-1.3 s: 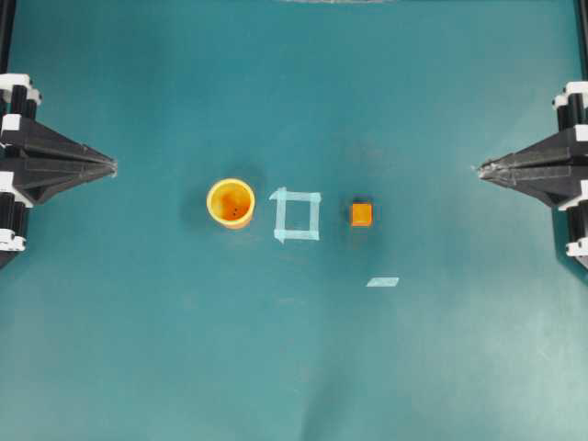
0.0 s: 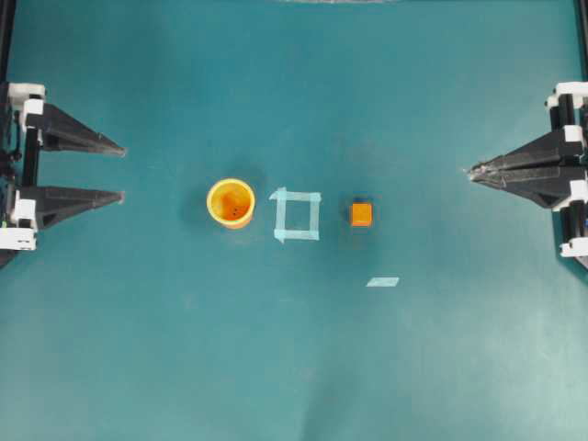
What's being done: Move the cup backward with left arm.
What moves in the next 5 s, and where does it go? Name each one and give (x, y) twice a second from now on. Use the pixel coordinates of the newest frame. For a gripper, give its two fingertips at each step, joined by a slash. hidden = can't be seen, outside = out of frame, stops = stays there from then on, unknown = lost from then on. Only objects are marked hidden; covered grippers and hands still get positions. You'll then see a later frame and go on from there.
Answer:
orange plastic cup: (231, 203) (231, 203) (231, 203) (231, 203) (231, 203) (232, 204) (233, 204) (235, 205) (237, 201) (240, 187) (243, 155)
robot's left gripper: (127, 145)/(124, 201) (153, 166)/(153, 223) (184, 176)/(184, 231) (199, 180)/(200, 236) (220, 175)/(221, 233) (234, 174)/(236, 232) (247, 177)/(249, 234) (249, 191)/(249, 236) (250, 192)/(250, 238) (253, 171)/(255, 216) (255, 132)/(263, 176)

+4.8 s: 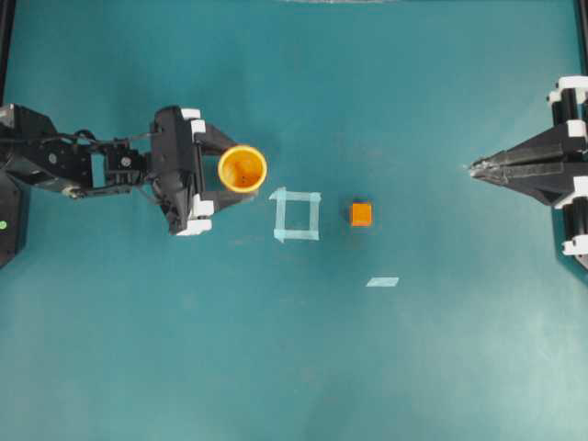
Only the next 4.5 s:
orange plastic cup: (243, 168) (243, 133) (241, 96) (239, 58) (236, 22) (232, 13) stops
robot's left gripper: (254, 148)/(259, 193) (253, 113)/(263, 156) (249, 69)/(264, 111) (245, 34)/(264, 73) outside/(262, 35) outside/(258, 25) stops

